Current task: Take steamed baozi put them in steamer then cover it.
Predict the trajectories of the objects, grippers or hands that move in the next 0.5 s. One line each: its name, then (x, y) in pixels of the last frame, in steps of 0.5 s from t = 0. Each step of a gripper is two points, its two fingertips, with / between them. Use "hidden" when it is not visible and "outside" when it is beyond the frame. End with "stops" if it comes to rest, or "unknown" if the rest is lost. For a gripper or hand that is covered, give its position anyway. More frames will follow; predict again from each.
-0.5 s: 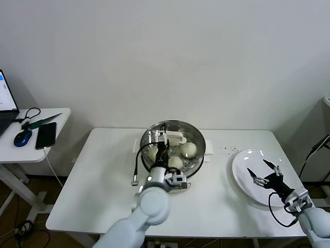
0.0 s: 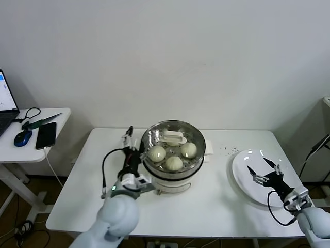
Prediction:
robot's left gripper: (136, 135)/(147, 150) (111, 153)/(131, 162)

